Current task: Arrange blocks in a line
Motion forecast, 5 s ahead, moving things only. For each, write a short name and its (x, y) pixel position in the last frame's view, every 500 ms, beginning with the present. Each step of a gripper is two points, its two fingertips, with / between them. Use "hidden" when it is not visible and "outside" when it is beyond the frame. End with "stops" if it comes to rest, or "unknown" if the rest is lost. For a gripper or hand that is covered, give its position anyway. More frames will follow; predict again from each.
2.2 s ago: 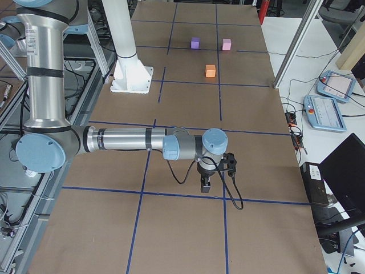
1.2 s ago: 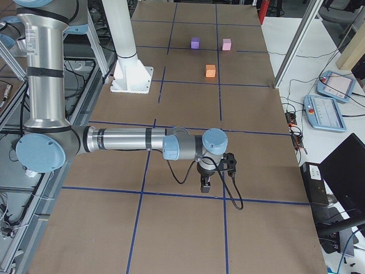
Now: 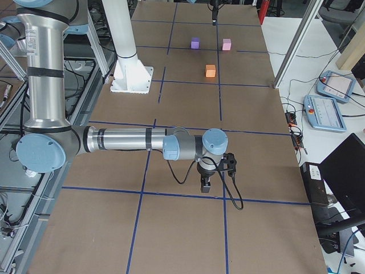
orange block: (210, 71) (210, 71) (210, 71) (210, 71) (210, 71) (210, 71) (210, 71) (210, 71) (208, 53) (210, 44) (213, 42)
robot's left gripper: (212, 23)/(211, 27) (208, 39)/(207, 44) (208, 50)/(208, 58) (206, 59)/(207, 67) (207, 64)/(208, 71) (208, 65)/(208, 73) (207, 68)/(207, 75) (207, 69)/(208, 73) (205, 50)/(204, 54) (207, 41)/(206, 45) (210, 42)/(209, 46)

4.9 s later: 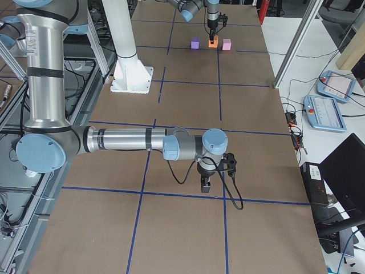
robot's left gripper: (210, 41)/(209, 45) (208, 42)/(207, 45) (207, 41)/(207, 45) (208, 41)/(207, 45) (208, 42)/(207, 45) (208, 40)/(207, 46) (214, 32)/(213, 38) (222, 13)/(220, 19) outside/(219, 4) outside/(207, 3) outside/(202, 2)

